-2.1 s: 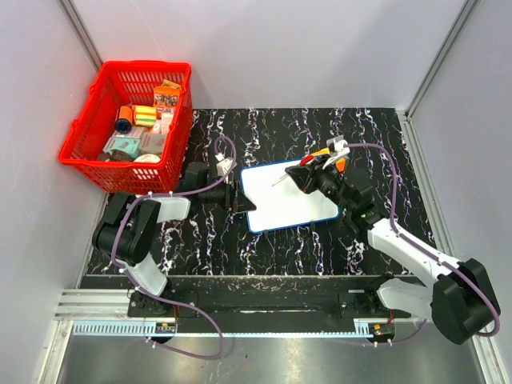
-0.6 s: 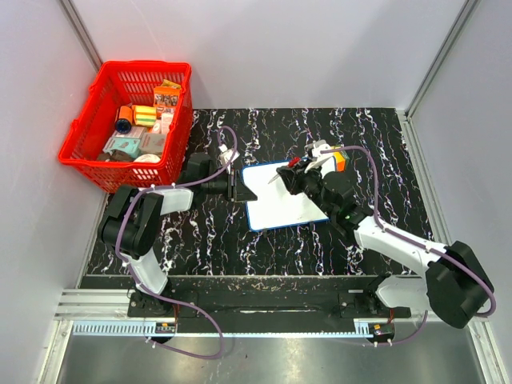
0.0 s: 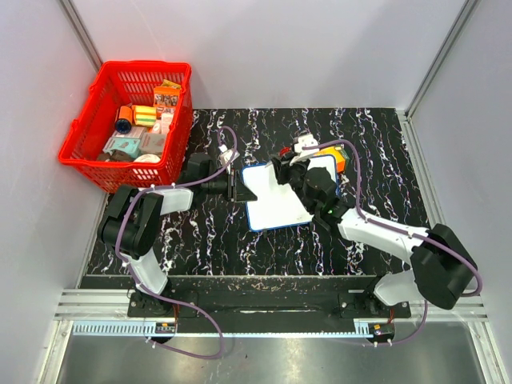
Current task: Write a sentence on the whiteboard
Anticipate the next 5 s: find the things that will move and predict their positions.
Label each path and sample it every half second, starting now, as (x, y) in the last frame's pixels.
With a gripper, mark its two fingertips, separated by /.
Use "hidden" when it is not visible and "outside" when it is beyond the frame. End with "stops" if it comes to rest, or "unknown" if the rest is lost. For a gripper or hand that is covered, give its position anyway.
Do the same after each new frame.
red-capped white marker: (277, 158) (274, 153) (272, 156) (270, 158) (268, 160) (269, 160) (271, 161) (272, 164) (270, 166) (270, 165) (279, 160)
robot's right gripper: (273, 155)/(275, 154) (270, 152)/(273, 151) (268, 155)/(270, 154) (265, 156)/(267, 156) (264, 158)/(266, 157) (264, 158)/(267, 157) (268, 159)/(270, 158) (270, 162)/(272, 161) (265, 165)/(268, 164) (264, 165)/(267, 164) (276, 153)/(279, 153)

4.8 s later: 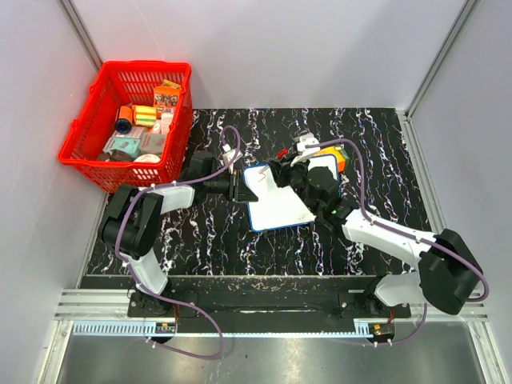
red-capped white marker: (273, 162) (293, 155) (294, 156) (291, 158) (280, 161) stops
robot's right gripper: (270, 159)/(272, 158) (290, 152)/(292, 152) (290, 153)/(292, 152) (288, 155)/(290, 155) (277, 160)/(279, 159) (277, 158)/(279, 158) (276, 159)/(279, 158) (281, 157)/(283, 156) stops

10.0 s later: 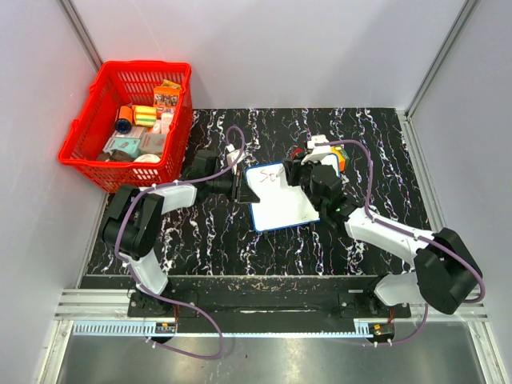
red-capped white marker: (288, 162) (288, 165) (289, 163) (291, 161) (292, 160) (294, 159) (297, 158) (298, 158) (296, 159) stops
robot's right gripper: (286, 160)/(288, 159) (286, 163)/(288, 162) (286, 162)/(289, 161) (287, 158)/(290, 158) (289, 157)/(292, 157) (290, 158)/(293, 157) (295, 155)/(298, 155) (296, 155)/(299, 154) (294, 156)/(297, 156) stops

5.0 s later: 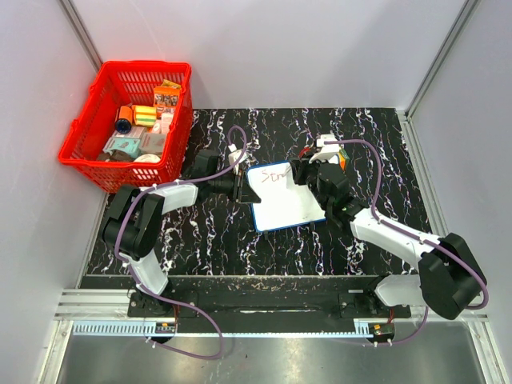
red-capped white marker: (295, 162) (297, 165) (299, 161) (301, 158) (301, 157) (304, 156) stops
robot's right gripper: (293, 159)/(295, 159) (294, 162)/(297, 162) (299, 162)/(301, 162) (298, 155)/(300, 155) (297, 155)/(300, 155) (304, 151)/(306, 151) (302, 155)/(304, 154) stops

